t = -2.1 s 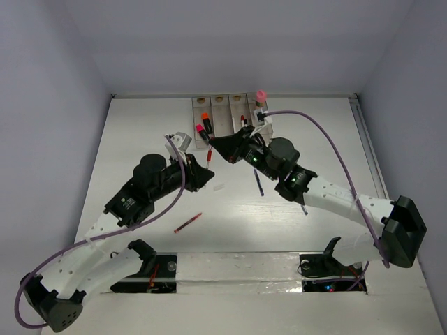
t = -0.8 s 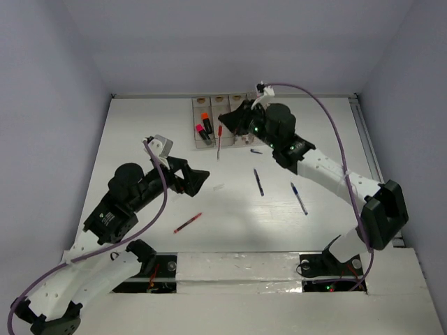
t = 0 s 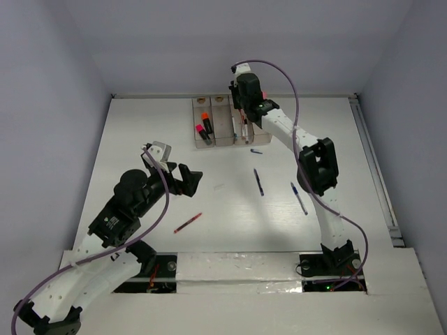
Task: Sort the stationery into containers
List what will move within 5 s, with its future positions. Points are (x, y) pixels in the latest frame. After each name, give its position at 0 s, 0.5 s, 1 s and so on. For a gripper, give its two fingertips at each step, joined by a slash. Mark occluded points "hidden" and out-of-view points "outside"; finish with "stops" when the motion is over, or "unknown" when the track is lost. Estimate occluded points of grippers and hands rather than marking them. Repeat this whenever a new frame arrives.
red gel pen with clear barrel: (242, 117) (239, 122) (237, 126) stops
blue gel pen with clear barrel: (299, 198) (299, 198) (299, 198) (299, 198) (296, 199) (280, 184) (246, 162) (206, 164) (202, 161) (198, 159) (195, 158)
robot's left gripper: (177, 163)/(202, 172) (174, 162)/(199, 169) (172, 161)/(197, 168) (172, 161)/(197, 169) (175, 162)/(199, 171) (181, 163)/(204, 172) (204, 167)/(217, 176) (198, 162)/(210, 168) (203, 165)/(205, 165) (200, 165)/(201, 165) (196, 163)/(197, 164)
robot's right gripper: (238, 96)/(239, 96) (232, 103)/(247, 100) (264, 135)/(266, 134) (282, 173)/(291, 173) (294, 185)/(303, 186) (293, 186)/(293, 186) (239, 147)/(239, 147) (206, 144)/(206, 144) (202, 146)/(202, 146) (207, 148)/(213, 145) (247, 145)/(249, 144)

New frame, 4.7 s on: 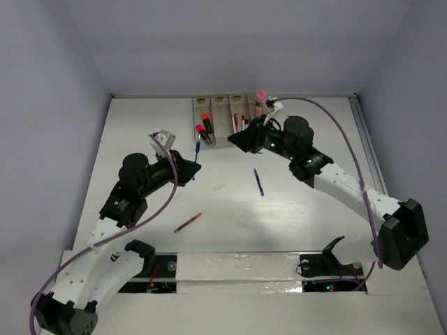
pen cap with blue clip: (256, 151) hidden hidden hidden hidden (255, 152) (255, 152) (254, 152) (254, 153) (212, 140) (207, 137)
robot's right gripper: (227, 138)/(231, 136) (253, 151)/(256, 150) (256, 151)/(262, 146) (252, 151)/(258, 146) (252, 151)/(256, 147) (252, 153)/(254, 152) (252, 153)/(256, 151) (253, 152)/(257, 150) (255, 151)/(255, 151) (214, 132)/(214, 132) (204, 118)/(204, 118)

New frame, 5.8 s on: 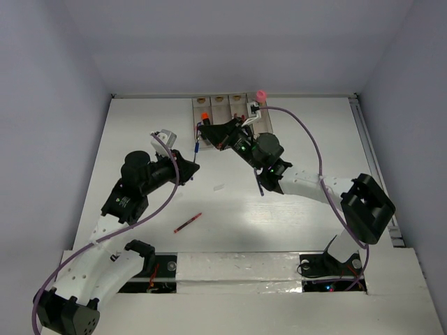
blue gel pen with clear barrel: (195, 158) (193, 158) (192, 159) (196, 166) (200, 164) (206, 153) (223, 117) (227, 111) (223, 112) (221, 116) (219, 127)
pen cap with blue clip: (198, 131) (194, 134) (193, 140) (197, 147) (200, 145) (207, 134) (223, 99) (225, 97) (222, 100) hidden (216, 117)
robot's left gripper: (196, 164)/(198, 164) (195, 163)/(197, 163) (194, 165)/(195, 166) (198, 172)/(199, 173) (203, 169)/(204, 170) (201, 160)/(207, 163) (189, 165)/(207, 174) (178, 160)/(199, 168) (177, 160)/(198, 166) stops
robot's right gripper: (200, 125)/(200, 125) (195, 131)/(195, 131) (194, 136)/(194, 136) (197, 146)/(197, 146) (202, 144)/(202, 144) (200, 139)/(200, 139) (231, 95)/(231, 95) (226, 92)/(226, 92) (221, 97)/(221, 97) (219, 99)/(219, 99) (222, 105)/(223, 105)

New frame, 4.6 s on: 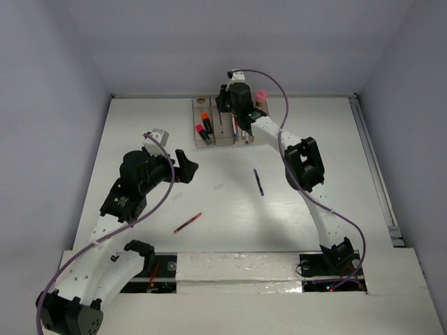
red gel pen with clear barrel: (237, 126) (237, 126) (237, 126) (237, 126) (237, 126) (237, 124) (237, 117) (234, 102) (226, 112) (230, 128) (229, 128)
pen cap with red clip: (236, 117) (236, 117) (236, 117) hidden hidden hidden (236, 107) (232, 91) (225, 101) (228, 119) (228, 119)
blue gel pen with clear barrel: (220, 117) (218, 127) stops
robot's right gripper: (217, 99)/(219, 99) (225, 107)/(226, 107) (238, 110)/(238, 110) (238, 117)/(240, 117) (237, 124)/(240, 124) (239, 125)/(239, 125) (240, 117)/(240, 117) (236, 101)/(236, 101) (224, 107)/(227, 108) (231, 121)/(235, 121) (243, 158)/(248, 158)

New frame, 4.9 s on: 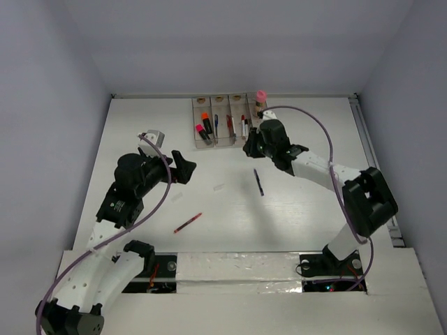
dark purple pen: (258, 182) (258, 182) (258, 180) (219, 154) (195, 153) (191, 157) (189, 159) (187, 163) (184, 161) (182, 160) (180, 159)
robot's left gripper: (172, 158)/(195, 163) (177, 160)/(197, 167) (182, 162)/(200, 169) (191, 165)/(205, 173) (190, 163)/(202, 170) (189, 162)/(196, 166) (191, 163)/(192, 164) (189, 165)/(191, 166) (185, 163)/(187, 164) stops
robot's right gripper: (243, 148)/(246, 147) (255, 173)/(264, 172) (257, 171)/(257, 171) (220, 129)/(220, 129) (191, 139)/(191, 139) (190, 141)/(190, 141) (186, 145)/(186, 145) (189, 148)/(193, 146) (220, 164)/(224, 160) (219, 183)/(225, 172) (217, 188)/(222, 176)

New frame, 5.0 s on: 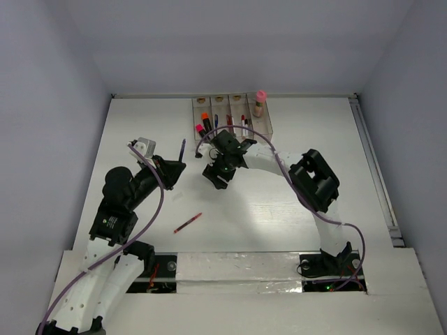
clear pen cap: hidden (219, 187) hidden (203, 123) (199, 125) (194, 128) (193, 127) (193, 128) (189, 132) (189, 137) (190, 142)
robot's left gripper: (182, 162)/(184, 163) (182, 162)/(183, 162) (183, 162)/(185, 163) (188, 161)/(190, 162) (189, 160)/(190, 161) (188, 160)/(190, 161) (189, 161)/(190, 161) (189, 161)/(190, 161) (187, 159)/(188, 160) (187, 160)/(188, 161) (192, 166)/(193, 167)
robot's right gripper: (217, 188)/(222, 176) (217, 181)/(218, 180) (221, 168)/(221, 168) (215, 109)/(215, 109) (201, 115)/(201, 115) (195, 121)/(195, 121) (194, 120)/(194, 120) (194, 119)/(194, 119) (188, 126)/(188, 126) (185, 130)/(185, 130) (189, 139)/(190, 139)

